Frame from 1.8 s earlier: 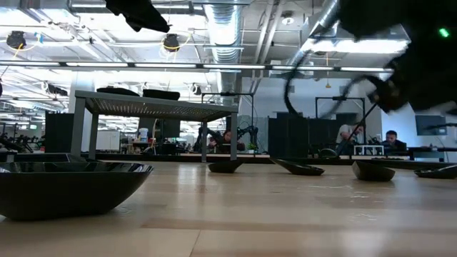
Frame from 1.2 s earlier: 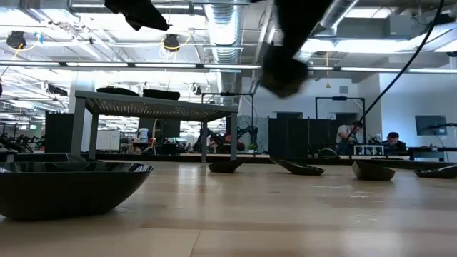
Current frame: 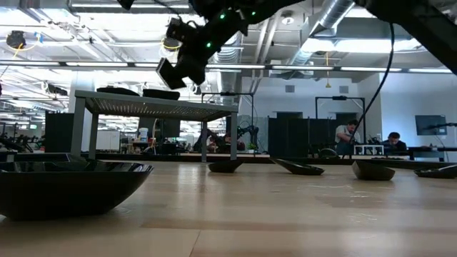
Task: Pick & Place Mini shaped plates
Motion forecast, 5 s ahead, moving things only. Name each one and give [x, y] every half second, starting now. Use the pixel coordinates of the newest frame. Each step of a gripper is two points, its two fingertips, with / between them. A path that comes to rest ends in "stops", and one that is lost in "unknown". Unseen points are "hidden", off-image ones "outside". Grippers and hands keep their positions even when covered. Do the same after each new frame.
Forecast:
black square mini plate: [171, 74] [175, 86] [168, 93] [172, 94] stops
black square mini plate: [161, 95] [166, 95] [168, 95] [172, 96] stops
robot's left gripper: outside outside outside outside outside outside outside outside outside outside [182, 11]/[171, 4]
robot's right gripper: [170, 79]/[170, 79] [171, 86]/[171, 85] [169, 89]/[170, 84] [200, 41]/[201, 38] outside outside outside outside outside outside [278, 28]/[277, 29]

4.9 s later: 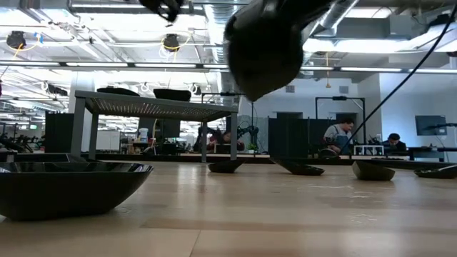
black square mini plate: [264, 53] [242, 54] [225, 54] [216, 52] [205, 47] [187, 37] [147, 41] [120, 64] [121, 76] [123, 84] [122, 87]
robot's left gripper: outside [212, 46]/[202, 39] [207, 41]/[206, 40] [195, 29]/[194, 28] [189, 66]/[188, 65] [190, 20]/[190, 20] [134, 45]/[133, 45] [114, 66]/[114, 67] [116, 76]/[114, 77] [121, 80]/[117, 84] [125, 71]/[119, 77]
robot's right gripper: [283, 18]/[283, 19] [259, 35]/[259, 35] [243, 34]/[240, 36] [232, 23]/[222, 30] [246, 34]/[234, 40] [305, 33]/[296, 39] [305, 75]/[300, 77] [304, 78]/[299, 80] stops

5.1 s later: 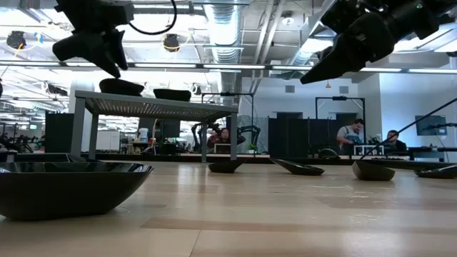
black square mini plate: [63, 190] [63, 190] [63, 190] [63, 190] [63, 190] [63, 190] [63, 190] [63, 190] [72, 135] [81, 81] [98, 33]
robot's left gripper: [125, 69]/[119, 76] [132, 69]/[128, 76] [132, 79]/[130, 82] [131, 85]/[130, 86] [158, 49]/[158, 49] [152, 41]/[147, 37] [141, 110]/[128, 102] [124, 160]/[109, 152] [120, 165]/[105, 158] [98, 178]/[95, 177] [129, 46]/[129, 45]
robot's right gripper: [305, 77]/[300, 80] [306, 75]/[301, 78] [306, 75]/[300, 78] [305, 74]/[300, 77] [305, 74]/[300, 77] [300, 65]/[297, 73] [294, 65]/[293, 71] stops

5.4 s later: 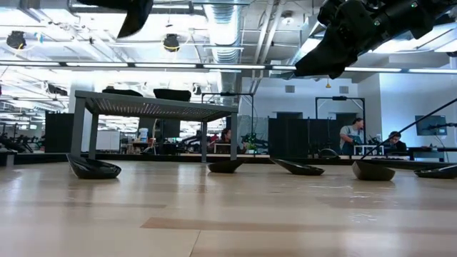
black square mini plate: [135, 16] [128, 54] [124, 75] [123, 90] [119, 91] stops
robot's left gripper: [137, 12]/[137, 12] [126, 47]/[126, 47] [125, 75]/[125, 75] [127, 84]/[125, 86] [149, 70]/[147, 74] [164, 13]/[160, 9] [164, 6]/[158, 1] outside outside stops
robot's right gripper: [295, 66]/[294, 72] [295, 66]/[294, 72] [295, 66]/[294, 72] [295, 66]/[294, 72] [295, 66]/[294, 72] [286, 66]/[285, 75] [343, 59]/[340, 78] outside outside outside outside

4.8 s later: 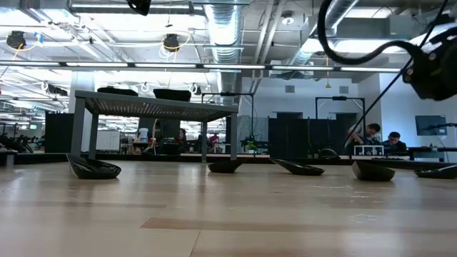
black teardrop mini plate: hidden hidden [427, 180] [351, 155] [276, 131] [226, 114] [222, 109] [219, 107] [208, 123] [184, 59] [159, 61]
robot's left gripper: outside outside outside [189, 41]/[172, 44] [214, 99]/[200, 112] [210, 102]/[201, 109] [204, 105]/[203, 105] [202, 105]/[201, 106] [192, 120]/[191, 120] [183, 53]/[182, 54] [125, 42]/[124, 42]
robot's right gripper: outside outside [425, 160]/[425, 160] [272, 132]/[272, 132] [251, 121]/[251, 122] [236, 113]/[237, 113] [227, 108]/[227, 109] [220, 103]/[223, 111] [243, 89]/[247, 97] [317, 35]/[316, 43] [352, 96]/[345, 106]

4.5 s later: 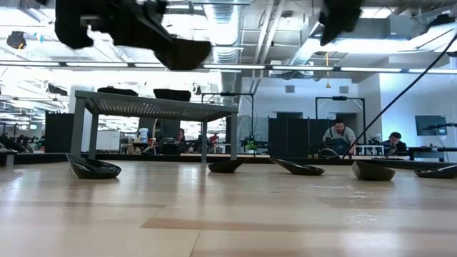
black teardrop mini plate: [183, 54] [158, 61] [132, 68] [112, 74] [113, 79] [115, 90] [112, 92] stops
robot's left gripper: [179, 50]/[178, 50] [121, 44]/[121, 44] [107, 65]/[107, 66] [107, 73]/[107, 73] [109, 78]/[108, 78] [112, 87]/[111, 87] [117, 77]/[114, 81] [115, 71]/[114, 73] [121, 65]/[120, 67] stops
robot's right gripper: [323, 37]/[320, 46] [352, 98]/[345, 108] [337, 91]/[333, 102] [337, 90]/[332, 101] [331, 93]/[325, 103] [332, 94]/[326, 104] [332, 94]/[326, 104] [329, 93]/[323, 103] [264, 100]/[265, 106] [227, 153]/[225, 150] [240, 164]/[238, 158]

